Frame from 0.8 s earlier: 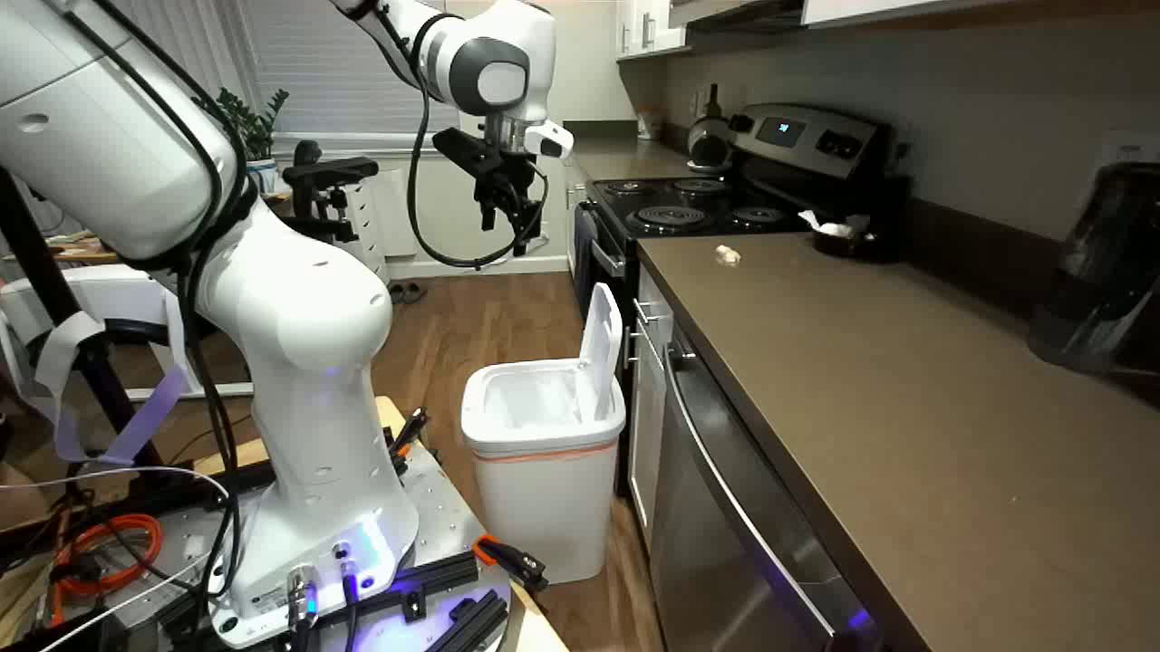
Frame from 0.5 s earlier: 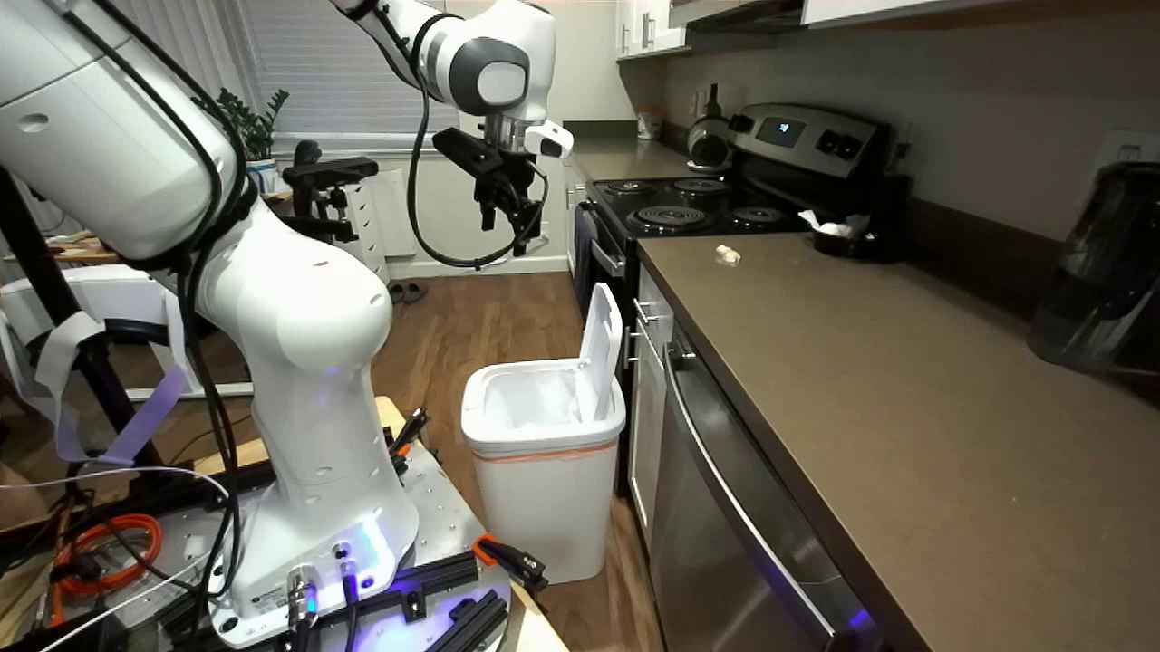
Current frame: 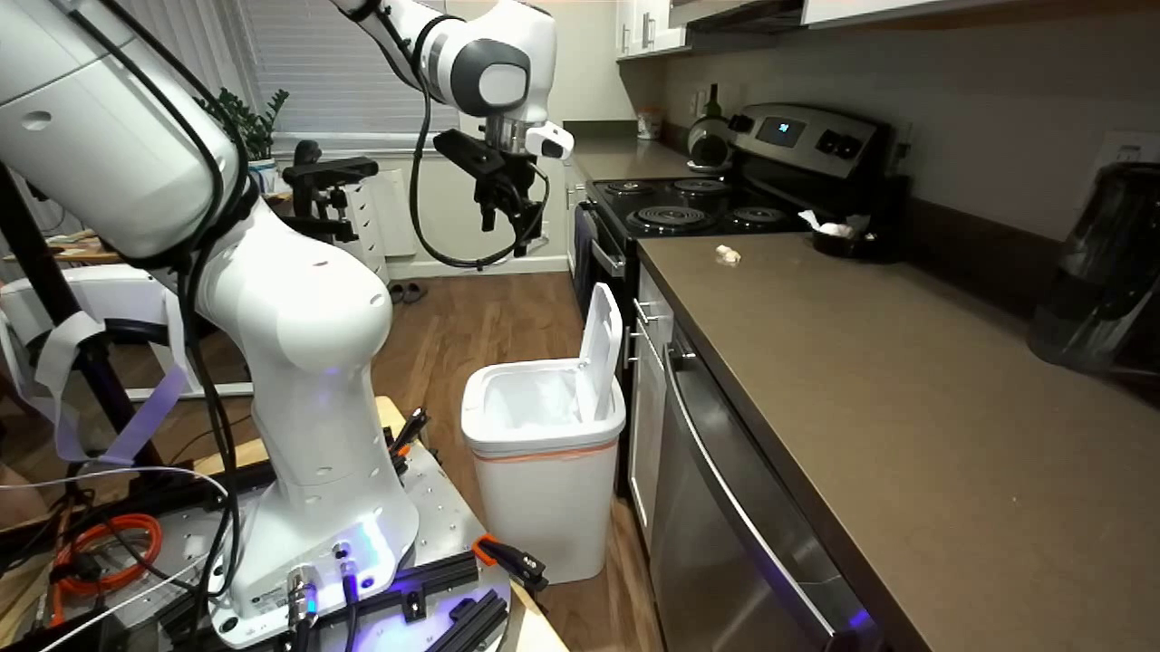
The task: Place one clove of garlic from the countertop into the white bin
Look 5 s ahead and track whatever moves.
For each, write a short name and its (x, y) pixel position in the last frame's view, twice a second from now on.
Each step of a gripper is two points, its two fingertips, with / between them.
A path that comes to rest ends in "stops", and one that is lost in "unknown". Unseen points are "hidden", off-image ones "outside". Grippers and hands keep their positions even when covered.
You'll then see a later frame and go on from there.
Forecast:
gripper: (518, 256)/(489, 233) (557, 257)/(522, 240) (607, 241)/(572, 228) (646, 226)/(608, 220) (659, 223)/(621, 218) (691, 233)/(652, 234) (719, 240)/(680, 240) (734, 247)/(700, 247) (737, 258)/(709, 257) (736, 257)/(720, 256) (731, 251)/(724, 251)

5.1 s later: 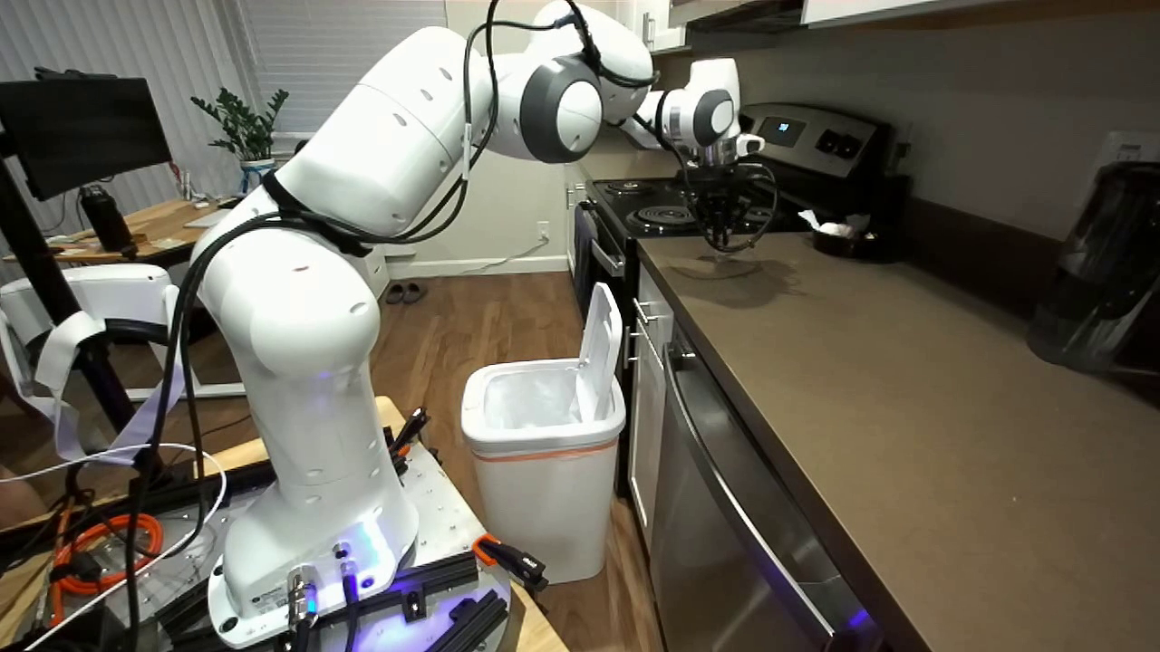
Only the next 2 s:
garlic clove: (721, 243) (674, 192) (615, 177) (568, 235) (542, 346)
gripper: (726, 244)/(718, 244) (686, 195)/(679, 195) (614, 186)/(607, 184) (570, 207)/(563, 205) (557, 220)/(536, 212)

